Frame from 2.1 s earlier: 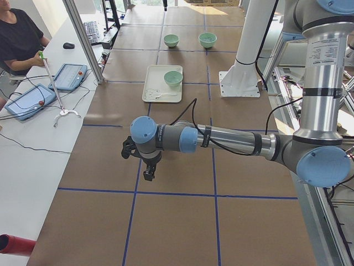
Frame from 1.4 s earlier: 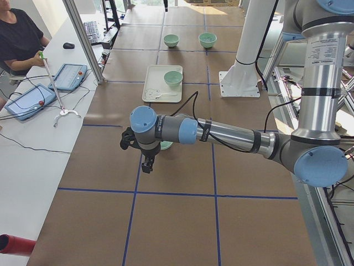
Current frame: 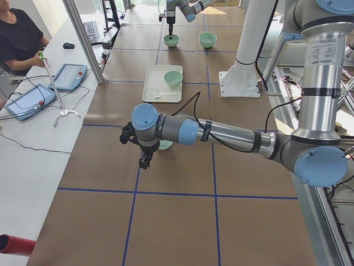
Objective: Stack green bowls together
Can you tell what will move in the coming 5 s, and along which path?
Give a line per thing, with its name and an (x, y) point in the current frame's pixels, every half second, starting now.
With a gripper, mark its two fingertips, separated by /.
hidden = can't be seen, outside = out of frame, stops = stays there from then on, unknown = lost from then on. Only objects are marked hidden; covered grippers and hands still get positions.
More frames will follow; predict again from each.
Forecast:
green bowl: (171, 40) (169, 48) (167, 56) (167, 63) (170, 70) (173, 76) (173, 76) (173, 76) (173, 76) (173, 76) hidden
green bowl: (163, 141) (163, 141) (163, 141) (163, 141) (163, 141) (163, 141) (163, 141) (163, 141) (162, 141) (161, 141) (160, 111)
robot's left gripper: (148, 165)/(156, 148) (148, 164)/(156, 147) (149, 163)/(157, 145) (147, 161)/(156, 144) (147, 161)/(156, 144) (147, 161)/(156, 144) (149, 154)/(158, 137) (153, 150)/(157, 136) (156, 154)/(159, 141) (160, 152)/(162, 144) (158, 130)/(158, 129)
robot's right gripper: (171, 42)/(172, 38) (171, 41)/(171, 41) (167, 50)/(167, 50) (172, 67)/(172, 67) (175, 72)/(175, 72) (174, 73)/(175, 72) (165, 63)/(171, 61) (160, 41)/(165, 40) (161, 39)/(166, 38) stops

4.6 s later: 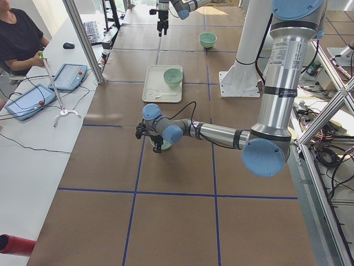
green bowl: (161, 141) (160, 105) (162, 78) (169, 73) (173, 72) (173, 73) stops
robot's left gripper: (160, 152)/(162, 144) (156, 123)/(157, 122) (168, 81)/(168, 80) (175, 74)/(175, 74) (175, 76)/(175, 76) (174, 78)/(174, 77) (175, 81)/(174, 74) (168, 85)/(168, 73) (151, 109)/(156, 96) (136, 148)/(147, 134) (126, 182)/(139, 165)
robot's right gripper: (161, 39)/(166, 38) (161, 39)/(166, 37) (160, 38)/(165, 36) (160, 38)/(165, 36) (160, 38)/(165, 36) (160, 38)/(165, 36) (159, 37)/(164, 36) (158, 32)/(162, 31) (156, 25)/(159, 22) (158, 15)/(159, 12) (160, 8)/(160, 5)

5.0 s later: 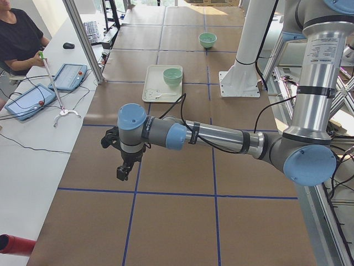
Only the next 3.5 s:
robot's left gripper: (126, 182)/(139, 165) (135, 184)/(143, 164) (145, 185)/(151, 166) (147, 185)/(153, 166) (139, 184)/(145, 164) (137, 184)/(143, 164) (141, 187)/(146, 167) (141, 185)/(146, 166)
robot's right gripper: (160, 8)/(160, 5) (162, 9)/(161, 5) (163, 8)/(163, 4) (163, 8)/(163, 4) (164, 8)/(163, 4) (164, 8)/(163, 4) (164, 8)/(163, 4) (168, 7)/(168, 3)

